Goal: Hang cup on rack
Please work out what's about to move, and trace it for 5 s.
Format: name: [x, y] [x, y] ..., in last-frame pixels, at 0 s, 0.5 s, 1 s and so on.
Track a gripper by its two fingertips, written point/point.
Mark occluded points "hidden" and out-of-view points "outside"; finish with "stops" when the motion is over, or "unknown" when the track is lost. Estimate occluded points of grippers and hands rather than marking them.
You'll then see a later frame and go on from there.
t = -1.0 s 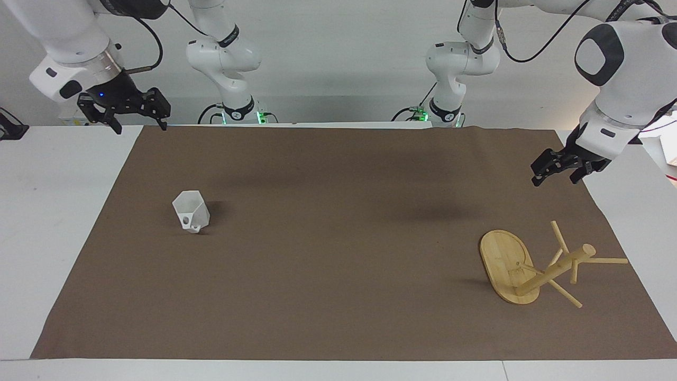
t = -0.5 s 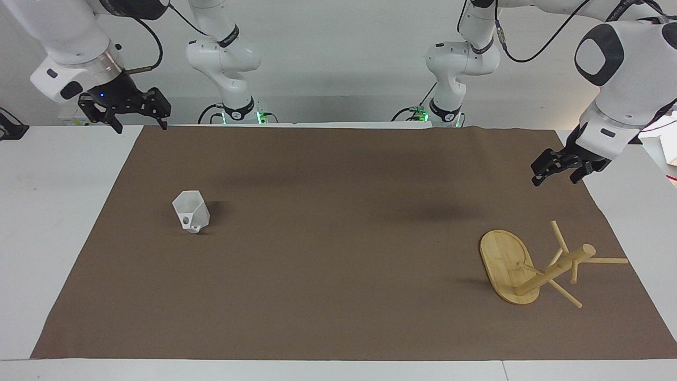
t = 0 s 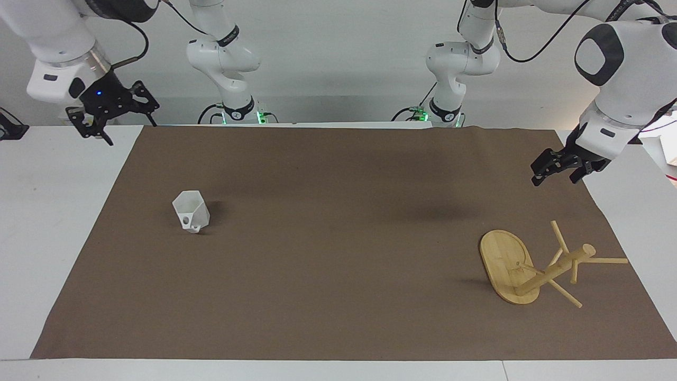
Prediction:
white faceted cup: [191, 212] [191, 212] [191, 212] [191, 212] [191, 212] [192, 211] [212, 211] [266, 214] [325, 206] [351, 202] [351, 202]
robot's left gripper: [538, 182]/[573, 179] [526, 176]/[561, 174] [463, 176]/[497, 170] [448, 177]/[481, 172] [448, 178]/[481, 173] [446, 176]/[478, 171] [424, 162]/[455, 159] [413, 160]/[444, 159] [362, 174]/[393, 174] [355, 190]/[383, 189] [363, 198]/[368, 198]
robot's right gripper: [113, 142]/[153, 125] [113, 195]/[134, 164] [138, 213]/[150, 185] [171, 222]/[179, 196] [185, 227]/[192, 201] [196, 228]/[201, 203] [209, 224]/[212, 204] [263, 233]/[265, 209] [337, 225]/[343, 200] [351, 221]/[358, 197] [351, 222]/[358, 198]

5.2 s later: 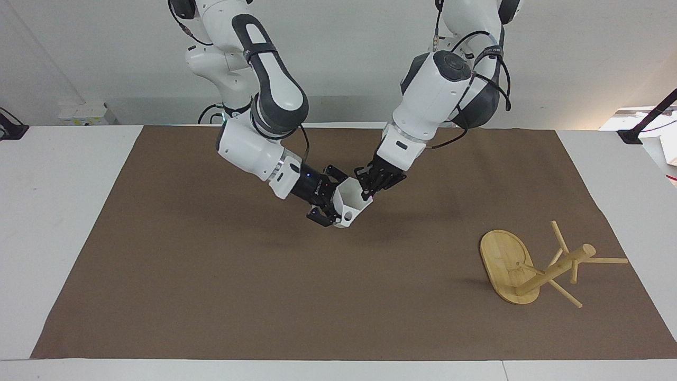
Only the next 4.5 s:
white faceted cup: [351, 202] [352, 203] [377, 220] [436, 256] [483, 262] [500, 261] [507, 262] [516, 269] [521, 276] [521, 276]
robot's left gripper: [365, 199]/[367, 199] [364, 199]/[365, 199] [390, 213]/[391, 212] [448, 248]/[449, 247] [494, 248]/[494, 247] [507, 249]/[507, 248] [512, 247]/[512, 247] [512, 245]/[513, 239] [523, 199]/[542, 185] [538, 173]/[570, 166]
robot's right gripper: [350, 222]/[358, 198] [344, 222]/[353, 192] [254, 211]/[264, 179] [167, 195]/[187, 165] [119, 145]/[157, 128] [120, 122]/[163, 115] stops

